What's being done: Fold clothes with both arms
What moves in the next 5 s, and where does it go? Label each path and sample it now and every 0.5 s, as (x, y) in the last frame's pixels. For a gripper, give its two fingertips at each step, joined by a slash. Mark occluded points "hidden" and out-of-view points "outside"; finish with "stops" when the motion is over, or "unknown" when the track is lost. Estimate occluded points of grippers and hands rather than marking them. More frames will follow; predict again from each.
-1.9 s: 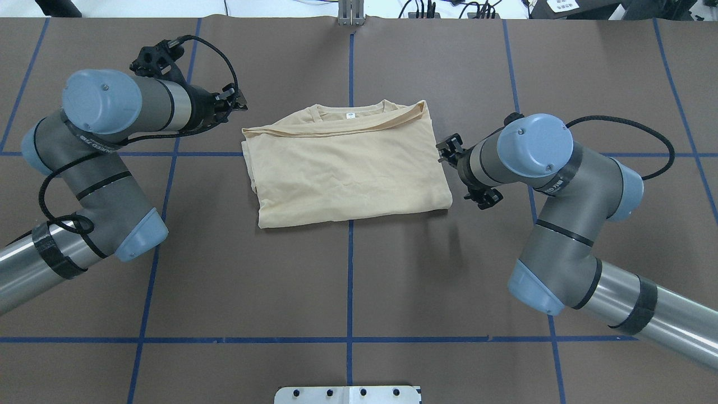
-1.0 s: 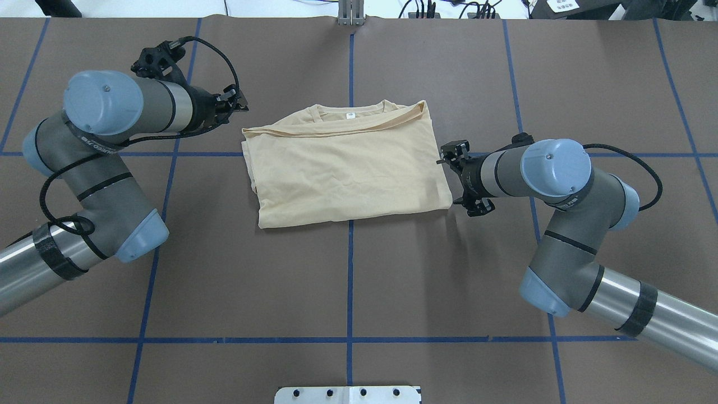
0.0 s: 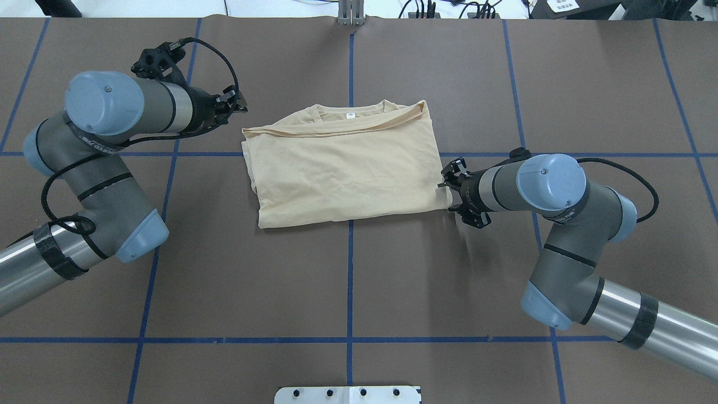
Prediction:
cream T-shirt: (347, 165) (347, 165) (360, 190) (375, 217) (387, 260) (390, 283) (390, 283) (390, 283) (390, 283) (390, 283) (373, 268)
robot's left gripper: (227, 119)/(245, 108) (228, 118)/(246, 108) (232, 116)/(249, 105) (242, 114)/(259, 103) (256, 125)/(276, 113) (253, 161)/(282, 146) (254, 227)/(287, 211) (265, 246)/(295, 233) (273, 252)/(296, 242) (275, 252)/(291, 245) (280, 242)/(281, 241)
robot's right gripper: (441, 181)/(455, 210) (452, 198)/(452, 199) (459, 219)/(459, 220) (439, 319)/(439, 319) (420, 388)/(431, 400) (425, 293)/(452, 327) (445, 198)/(476, 228) (447, 181)/(479, 208) stops

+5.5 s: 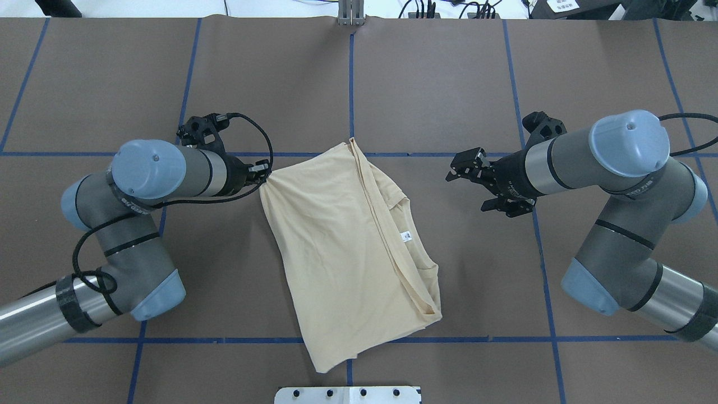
cream T-shirt: (350, 250) (319, 220) stops
robot's left gripper: (263, 178)/(264, 178) (257, 119)/(266, 116) (241, 110)/(262, 103) (234, 113)/(255, 106) (234, 114)/(255, 106) (234, 114)/(256, 106) (234, 113)/(256, 106) (234, 113)/(256, 105) (228, 115)/(250, 107) (227, 115)/(249, 107) (208, 147)/(228, 133)
robot's right gripper: (449, 178)/(481, 205) (446, 169)/(478, 197) (397, 198)/(430, 225) (354, 256)/(383, 287) (353, 275)/(377, 308) (364, 278)/(387, 310) (366, 284)/(388, 314) (370, 289)/(383, 308) (375, 294)/(376, 296) stops

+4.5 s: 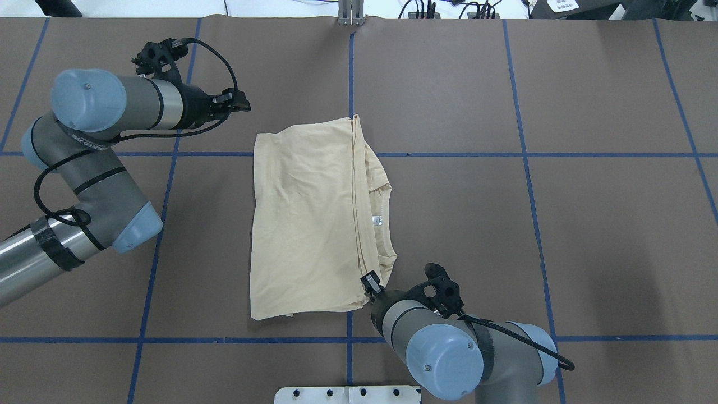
cream T-shirt: (319, 220) (319, 220) (319, 220) (319, 220) (319, 220) (319, 220) (319, 221) (319, 221) (318, 216) (317, 212) (320, 202)
robot's left gripper: (227, 115)/(248, 107) (208, 148)/(228, 134) (234, 249)/(254, 229) (244, 303)/(262, 286) (248, 317)/(265, 301) (253, 318)/(264, 307) (259, 315)/(260, 314) (267, 324)/(267, 323) (257, 297)/(257, 297) (256, 228)/(257, 228) (251, 168)/(252, 167)
robot's right gripper: (371, 290)/(372, 292) (373, 289)/(374, 291) (375, 293)/(376, 295) (375, 293)/(376, 295) (375, 293)/(376, 295) (375, 293)/(376, 295) (375, 293)/(376, 295) (379, 296)/(380, 299) (377, 255)/(379, 258) (362, 194)/(363, 196) (357, 157)/(358, 159)

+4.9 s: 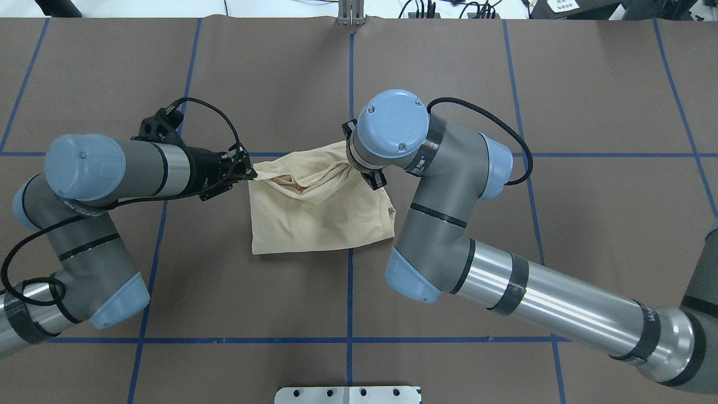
cream T-shirt: (321, 203) (315, 196) (314, 183) (316, 178) (319, 175) stops
robot's left gripper: (254, 175)/(254, 174) (246, 157)/(247, 157) (251, 148)/(251, 148) (237, 128)/(243, 122) (229, 116)/(239, 108) (203, 102)/(215, 97) (95, 77)/(108, 76) outside outside outside outside
robot's right gripper: (358, 161)/(359, 164) (350, 146)/(351, 148) (355, 136)/(356, 138) (353, 93)/(361, 107) (356, 62)/(379, 96) (424, 60)/(454, 88) (573, 35)/(616, 54) outside outside outside outside

